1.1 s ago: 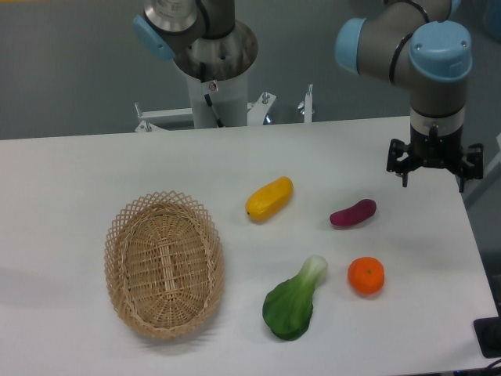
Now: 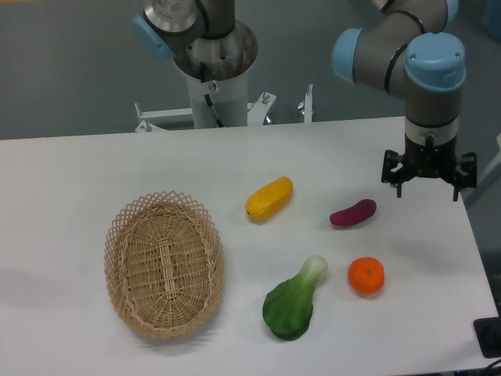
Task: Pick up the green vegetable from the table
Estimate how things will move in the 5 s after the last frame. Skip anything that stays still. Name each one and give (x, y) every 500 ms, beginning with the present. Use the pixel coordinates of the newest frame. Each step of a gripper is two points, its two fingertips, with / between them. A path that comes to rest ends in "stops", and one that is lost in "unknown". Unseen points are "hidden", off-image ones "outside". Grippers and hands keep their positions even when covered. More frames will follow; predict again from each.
green bok choy: (293, 302) (293, 302) (293, 302) (293, 302) (293, 302) (293, 302) (293, 302) (311, 297) (331, 292) (367, 269) (407, 230)
gripper: (454, 194)/(403, 192) (434, 209)/(385, 205) (413, 234)/(366, 233) (370, 256)/(328, 243) (338, 270)/(299, 253) (331, 272)/(293, 254) (332, 275)/(294, 258) (322, 274)/(303, 265) (330, 272)/(313, 265) (397, 239)/(378, 233) (441, 197)/(422, 190)

